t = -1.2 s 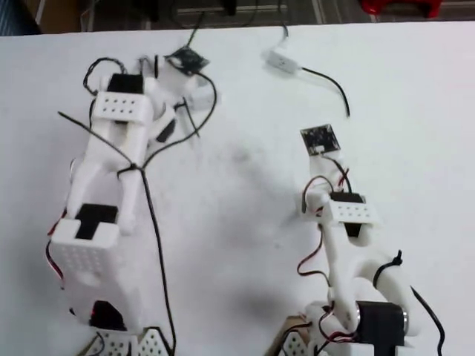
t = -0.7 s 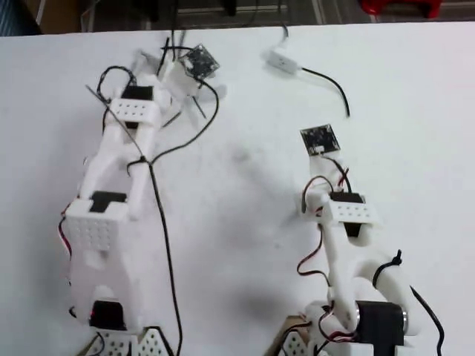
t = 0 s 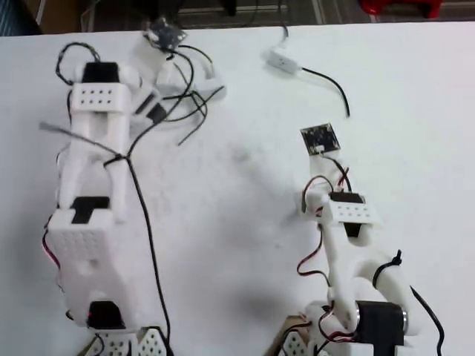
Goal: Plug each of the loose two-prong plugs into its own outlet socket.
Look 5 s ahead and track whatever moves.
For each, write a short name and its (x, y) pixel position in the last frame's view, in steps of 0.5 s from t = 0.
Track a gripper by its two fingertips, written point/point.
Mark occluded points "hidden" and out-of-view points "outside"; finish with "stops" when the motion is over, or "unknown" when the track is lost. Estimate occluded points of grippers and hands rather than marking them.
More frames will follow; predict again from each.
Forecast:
left gripper: (163, 119)/(137, 105) (152, 97)/(122, 86) (146, 123)/(73, 96) (139, 202)/(65, 187) (141, 221)/(90, 212) (145, 225)/(124, 220) (134, 236)/(126, 234) (123, 245)/(116, 244) stops
right gripper: (312, 198)/(321, 196) (312, 198)/(321, 196) (312, 198)/(321, 196) (329, 123)/(339, 123) (322, 141)/(331, 141) (309, 182)/(318, 181) (308, 219)/(316, 219) (310, 242)/(318, 241) (310, 248)/(318, 246) stops

